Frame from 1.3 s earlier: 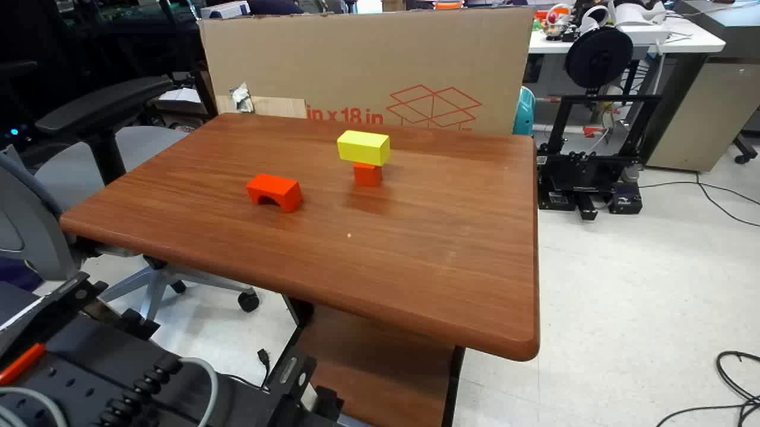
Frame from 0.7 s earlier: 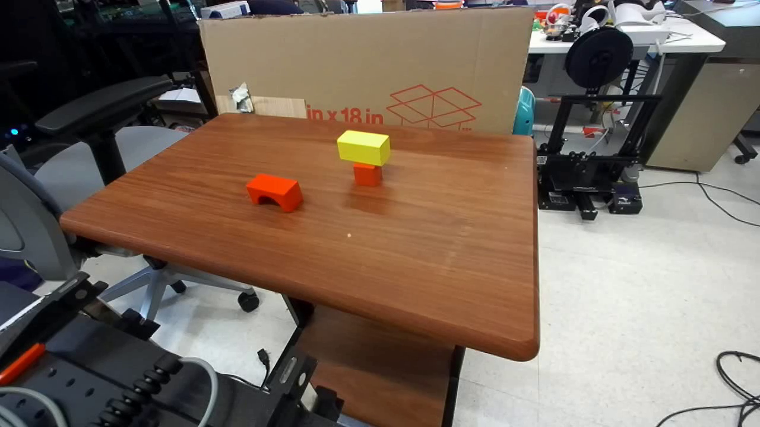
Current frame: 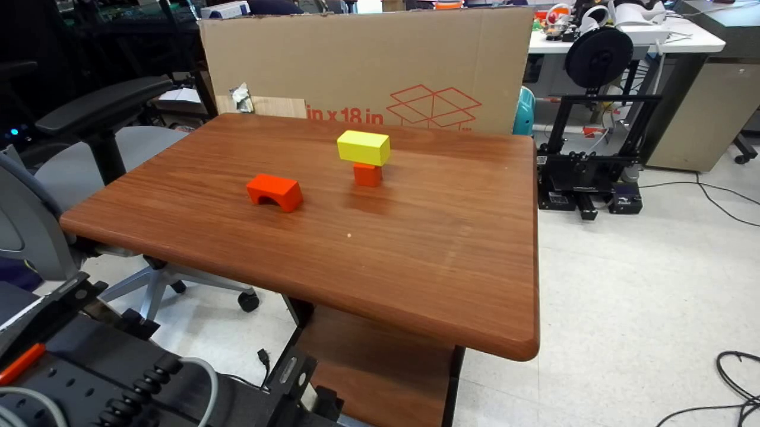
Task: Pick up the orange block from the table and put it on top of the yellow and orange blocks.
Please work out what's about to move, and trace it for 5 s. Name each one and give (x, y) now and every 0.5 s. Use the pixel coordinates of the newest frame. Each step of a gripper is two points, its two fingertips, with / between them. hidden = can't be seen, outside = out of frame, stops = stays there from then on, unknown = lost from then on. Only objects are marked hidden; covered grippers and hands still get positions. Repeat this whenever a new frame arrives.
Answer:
orange arch block: (274, 192) (274, 192) (274, 192) (274, 192) (274, 192) (274, 192) (274, 192) (274, 192) (272, 191) (270, 189) (299, 169)
black two-finger gripper: outside outside outside outside (145, 173)/(236, 177) (176, 172)/(260, 180) (219, 169)/(291, 183) (243, 177)/(308, 194) (243, 181)/(301, 195) (243, 185)/(294, 196) (269, 168)/(323, 177)

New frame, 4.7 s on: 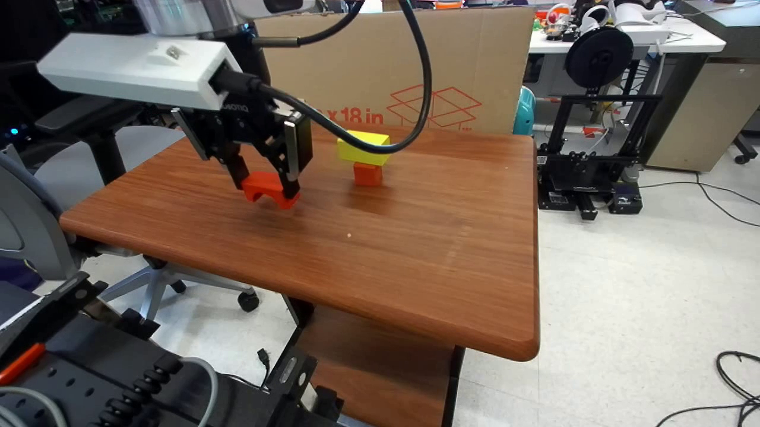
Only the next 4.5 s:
orange arch block: (270, 189) (314, 160) (354, 126) (371, 112) (365, 124) (362, 132) (366, 123) (366, 117) (363, 116) (360, 121)
black two-finger gripper: (243, 186)/(291, 196) (282, 160)/(339, 168) (318, 129)/(383, 133) (336, 116)/(402, 118) (333, 126)/(394, 130) (331, 133)/(389, 138) (336, 122)/(394, 128) (336, 115)/(392, 120) (334, 113)/(388, 120) (332, 119)/(384, 126)

